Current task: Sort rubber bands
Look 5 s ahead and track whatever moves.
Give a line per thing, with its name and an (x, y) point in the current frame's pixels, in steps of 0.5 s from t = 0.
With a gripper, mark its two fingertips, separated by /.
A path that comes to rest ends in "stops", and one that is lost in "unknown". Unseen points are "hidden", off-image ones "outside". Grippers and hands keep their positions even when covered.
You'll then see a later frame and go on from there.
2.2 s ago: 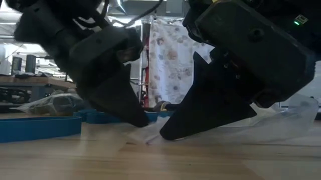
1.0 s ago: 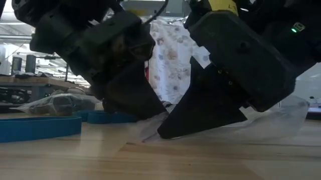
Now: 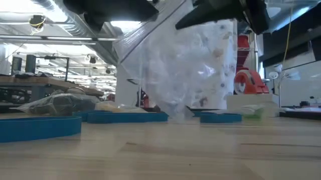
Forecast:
clear plastic zip bag: (173, 57) (171, 59) (178, 64) (198, 75) (198, 75) (193, 57) (170, 72) (146, 74) (141, 68) (131, 61) (118, 55)
robot's left gripper: (156, 16)/(156, 16) (155, 22)/(155, 22) (145, 32)/(145, 32) (155, 40)/(156, 37) (171, 66)/(177, 59) (179, 60)/(180, 59) (141, 64)/(141, 64) (106, 65)/(106, 65) (105, 37)/(105, 37) (110, 51)/(110, 51) (104, 56)/(104, 56)
robot's right gripper: (156, 3)/(176, 27) (162, 20)/(174, 32) (177, 47)/(177, 47) (185, 50)/(185, 50) (184, 49)/(184, 49) (175, 45)/(175, 45) (186, 61)/(186, 61) (185, 62)/(185, 62) (175, 65)/(175, 65) (208, 61)/(210, 60) outside/(164, 10)

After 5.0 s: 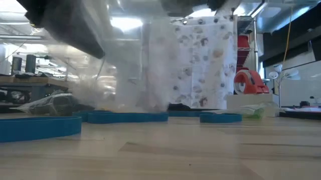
clear plastic zip bag: (118, 55) (104, 54) (113, 57) (110, 49) (110, 67) (118, 82) (111, 91) (116, 99) (118, 95) (95, 81) (82, 65)
robot's left gripper: (104, 56)/(104, 56) (90, 57)/(90, 57) (93, 58)/(93, 58) (92, 26)/(92, 26) (97, 32)/(97, 32) (101, 42)/(100, 41) (84, 46)/(76, 48) (73, 81)/(63, 87) (92, 82)/(90, 83) (64, 95)/(64, 95) (55, 53)/(55, 53)
robot's right gripper: outside/(164, 10) outside outside (152, 21)/(158, 27) (156, 73)/(164, 73) (157, 94)/(166, 94) (157, 95)/(166, 95) (156, 93)/(165, 93) (157, 95)/(163, 91) (148, 86)/(153, 79) (208, 84)/(203, 82)

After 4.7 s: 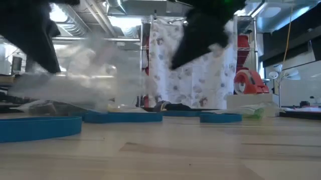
clear plastic zip bag: (85, 75) (79, 59) (78, 57) (82, 57) (87, 57) (109, 55) (117, 53) (113, 50) (113, 48) (108, 53) (94, 44)
blue rubber band: (221, 118) (221, 118) (221, 118) (201, 83) (181, 48) hidden hidden (93, 4) (116, 25) (125, 48) (114, 48)
robot's left gripper: (59, 76)/(59, 76) (52, 53)/(52, 53) (47, 52)/(47, 52) (56, 51)/(56, 51) (66, 49)/(66, 49) (91, 43)/(91, 43) (93, 42)/(93, 42) (84, 28)/(84, 28) (91, 28)/(91, 28) (103, 30)/(103, 30) (111, 22)/(111, 22)
robot's right gripper: (169, 70)/(171, 65) (209, 91)/(203, 90) (219, 122)/(206, 116) (219, 131)/(215, 129) (178, 48)/(178, 48) outside outside outside outside (112, 27)/(112, 27) (109, 42)/(109, 42)

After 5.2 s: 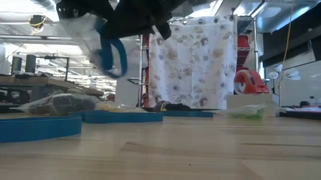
clear plastic zip bag: (98, 42) (90, 52) (83, 61) (80, 66) (80, 67) (80, 65) (85, 57) (94, 48) (87, 46) (74, 50) (69, 61)
blue rubber band: (110, 50) (92, 77) (73, 104) (64, 115) (61, 114) (63, 75) (65, 15) hidden hidden (101, 37) (93, 51)
robot's left gripper: (114, 19)/(114, 19) (94, 43)/(94, 43) (82, 49)/(82, 49) (71, 56)/(71, 56) (71, 57)/(71, 57) (69, 55)/(69, 55) (60, 35)/(60, 35) (70, 20)/(70, 20) (76, 16)/(76, 16) (78, 10)/(78, 10) (84, 10)/(84, 10)
robot's right gripper: (104, 36)/(105, 37) (112, 25)/(123, 34) (130, 51)/(134, 57) (96, 111)/(106, 110) (90, 122)/(104, 120) (103, 122)/(104, 122) outside outside outside (103, 34)/(103, 35) (98, 60)/(99, 60)

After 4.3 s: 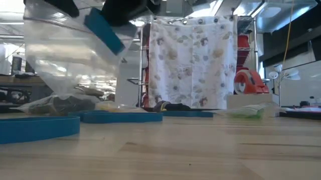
clear plastic zip bag: (75, 46) (71, 57) (67, 68) (73, 67) (58, 78) (59, 78) (60, 78) (64, 74) (78, 66) (99, 59) (103, 54)
blue rubber band: (104, 31) (96, 45) (88, 59) (85, 66) (60, 89) (59, 88) (61, 89) (65, 88) (80, 81) (101, 69) (103, 63)
blue rubber band: (123, 118) (123, 118) (123, 118) (123, 118) (123, 118) (123, 118) (123, 117) (126, 102) (123, 60) (113, 21) (107, 30)
robot's left gripper: (75, 15)/(75, 15) (76, 9)/(76, 9) (78, 25)/(78, 25) (74, 45)/(74, 45) (52, 58)/(52, 58) (50, 57)/(50, 57) (53, 58)/(53, 58) (54, 58)/(54, 58) (77, 41)/(77, 41) (91, 38)/(91, 38) (98, 20)/(98, 20)
robot's right gripper: (100, 28)/(100, 28) (105, 39)/(106, 40) (93, 56)/(99, 59) (84, 27)/(103, 44) (146, 89)/(147, 83) (140, 120)/(143, 110) (138, 123)/(140, 121) (151, 122)/(151, 122) (118, 26)/(118, 27) outside (108, 34)/(108, 35)

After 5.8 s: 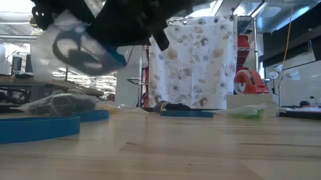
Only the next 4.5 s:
clear plastic zip bag: (83, 48) (65, 70) (53, 66) (47, 67) (49, 65) (48, 62) (84, 49) (95, 46) (98, 47) (98, 48)
blue rubber band: (83, 55) (58, 82) (45, 79) (41, 83) (47, 81) (45, 79) (80, 64) (91, 60) (92, 60) (93, 62)
blue rubber band: (95, 54) (49, 86) (31, 83) (25, 85) (32, 83) (30, 81) (68, 67) (79, 64) (80, 65) (81, 66)
blue rubber band: (38, 129) (38, 129) (38, 129) (35, 129) (32, 128) (33, 97) hidden hidden hidden (21, 9)
robot's left gripper: (93, 21)/(93, 20) (67, 37)/(67, 37) (50, 31)/(50, 31) (51, 32)/(51, 32) (54, 28)/(54, 27) (54, 27)/(54, 27) (75, 16)/(75, 16) (87, 11)/(87, 11) (87, 10)/(87, 10) (87, 15)/(87, 15)
robot's right gripper: (89, 34)/(100, 42) outside/(91, 24) (78, 126)/(92, 121) (54, 136)/(66, 133) (52, 131)/(60, 123) (68, 118)/(69, 118) outside outside outside (71, 18)/(72, 18)

